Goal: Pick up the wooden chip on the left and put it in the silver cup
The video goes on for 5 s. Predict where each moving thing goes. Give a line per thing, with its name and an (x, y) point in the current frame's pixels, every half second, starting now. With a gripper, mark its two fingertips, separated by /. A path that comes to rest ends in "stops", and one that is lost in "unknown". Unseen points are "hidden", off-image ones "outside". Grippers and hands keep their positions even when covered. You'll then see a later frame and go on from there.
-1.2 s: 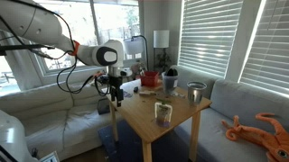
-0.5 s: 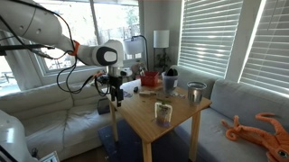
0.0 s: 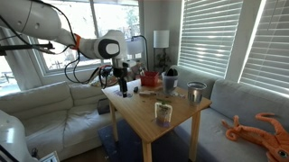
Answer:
light wooden block: (145, 93) (145, 93) (145, 93) (145, 93) (145, 93) (145, 86) (145, 79) (150, 73) (157, 68) (172, 67) (192, 68)
gripper: (125, 97)/(123, 91) (136, 92)/(136, 86) (141, 94)/(139, 88) (142, 95)/(141, 91) (142, 94)/(141, 92) (141, 88)/(140, 86) (140, 82)/(139, 80) (141, 81)/(140, 80) (150, 72)/(150, 70) (163, 71)/(163, 69) (186, 75)/(185, 74)

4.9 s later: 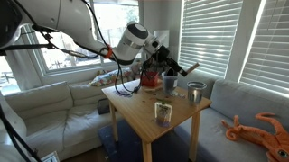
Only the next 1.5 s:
light wooden block: (192, 68) (194, 68) (198, 68) (201, 72)
gripper: (186, 75)/(185, 74) (189, 73)/(187, 72) (193, 74)/(191, 73) (195, 78)/(194, 76)

